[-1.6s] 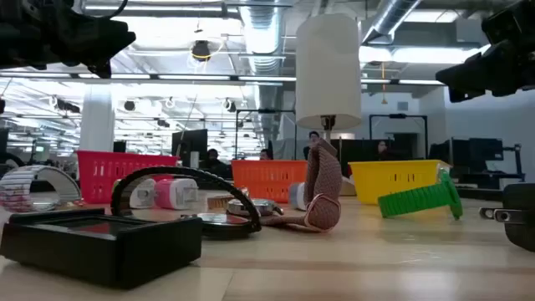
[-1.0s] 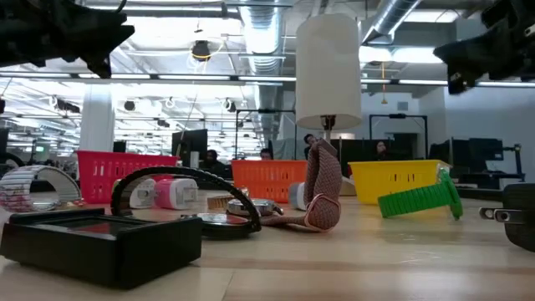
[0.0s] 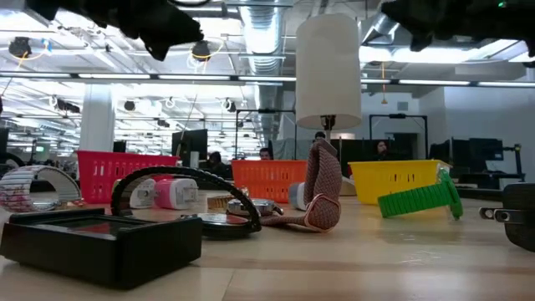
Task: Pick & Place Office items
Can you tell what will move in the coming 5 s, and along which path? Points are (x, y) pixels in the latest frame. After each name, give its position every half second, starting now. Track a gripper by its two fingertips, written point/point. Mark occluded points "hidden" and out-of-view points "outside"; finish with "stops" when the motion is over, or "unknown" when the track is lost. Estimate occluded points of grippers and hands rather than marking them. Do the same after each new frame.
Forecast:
small black stapler: hidden hidden hidden hidden hidden hidden hidden hidden hidden (60, 146) (143, 116)
robot's left gripper: (203, 37)/(200, 29) (200, 88)/(193, 82) (136, 99)/(109, 74) outside outside outside outside outside outside (77, 136)/(64, 125) (161, 132)/(158, 130)
robot's right gripper: (380, 9)/(380, 9) (339, 43)/(338, 48) (313, 71)/(313, 75) (309, 70)/(309, 72) stops

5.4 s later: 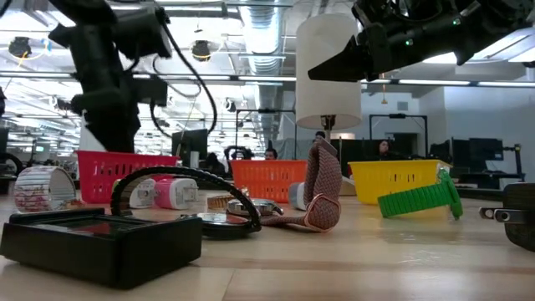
pink and white pencil sharpener: (176, 193) (176, 193) (176, 193) (176, 193) (176, 193) (176, 193) (175, 193) (170, 193) (175, 188) (195, 164) (239, 119)
robot's left gripper: (132, 171)/(130, 172) (124, 186)/(118, 189) (141, 152)/(138, 151) (161, 112)/(157, 103) (163, 94)/(153, 81) (179, 123)/(162, 116) (204, 155)/(182, 156) (192, 194)/(167, 198) (185, 199)/(165, 204) (196, 189)/(179, 191) (247, 124)/(241, 125)

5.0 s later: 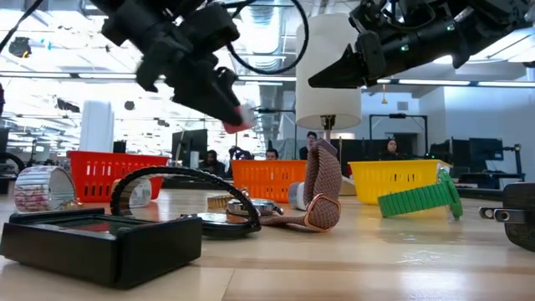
pink and white pencil sharpener: (239, 119) (280, 119) (277, 163) hidden hidden hidden hidden hidden hidden hidden hidden
robot's left gripper: (247, 124)/(241, 125) (287, 120)/(287, 120) (282, 167)/(283, 169) (283, 158)/(284, 161) (274, 103)/(275, 99) (244, 120)/(240, 117) (244, 114)/(241, 111) (246, 106)/(243, 101) stops
robot's right gripper: (308, 82)/(310, 84) (314, 96)/(314, 95) (314, 99)/(315, 98) (314, 99)/(315, 98) (308, 87)/(309, 87) (311, 73)/(309, 75) (324, 32)/(318, 43) (374, 94)/(362, 105) (419, 182)/(403, 185) (417, 196)/(405, 198) (417, 227)/(408, 223)

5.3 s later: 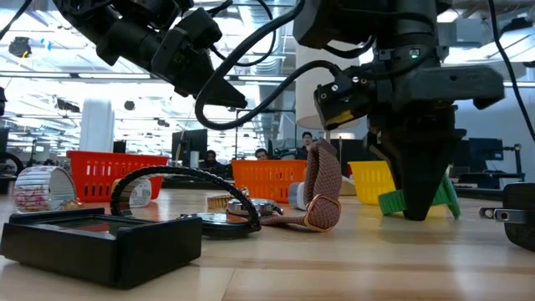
green wristwatch: (420, 196) (419, 158) hidden hidden hidden hidden hidden hidden hidden hidden hidden
robot's left gripper: (247, 104)/(244, 100) (247, 105)/(244, 100) (247, 105)/(244, 100) (247, 104)/(244, 100) (247, 103)/(245, 99) (248, 102)/(245, 98) (248, 102)/(245, 98) (247, 104)/(245, 98) (247, 97)/(243, 89) (250, 76)/(244, 65) (220, 22)/outside
robot's right gripper: (413, 223)/(409, 222) (417, 181)/(417, 181) (412, 115)/(411, 115) (400, 136)/(400, 136) (412, 192)/(412, 191) (420, 198)/(419, 197) (418, 190)/(416, 188) (368, 100)/(368, 104) (342, 91)/(340, 96) (324, 95)/(323, 99) (323, 94)/(322, 97)

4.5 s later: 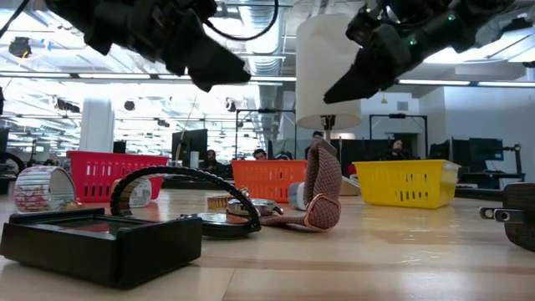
robot's left gripper: (250, 76)/(244, 65) (220, 22)/outside outside outside outside outside outside outside outside (134, 83)/(145, 71) (105, 148)/(115, 148)
robot's right gripper: (324, 95)/(323, 99) (323, 94)/(322, 97) (325, 94)/(323, 98) (323, 94)/(322, 96) (308, 75)/(309, 77) (305, 64)/(305, 67) (305, 65)/(305, 68) (305, 66)/(306, 69) (306, 67)/(306, 69) stops

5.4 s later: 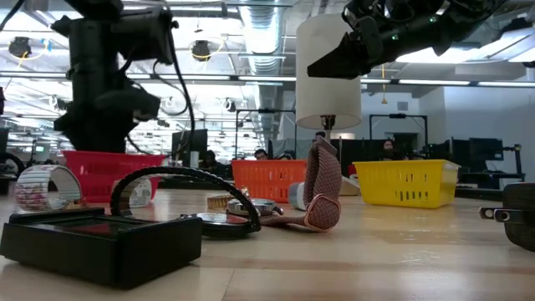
green and white pencil sharpener: (131, 193) (131, 193) (131, 193) (131, 193) (131, 193) (131, 193) (132, 193) (164, 174) (243, 127) (272, 123) hidden
red plastic basket: (113, 177) (100, 176) stops
robot's left gripper: (101, 178)/(111, 178) (96, 183)/(110, 183) (122, 160)/(134, 153) (186, 61)/(178, 37) (184, 109)/(154, 88) (164, 175)/(124, 173) (155, 195)/(117, 200) (150, 195)/(129, 197) (253, 127)/(248, 129) (283, 133)/(281, 134) (282, 159)/(283, 162)

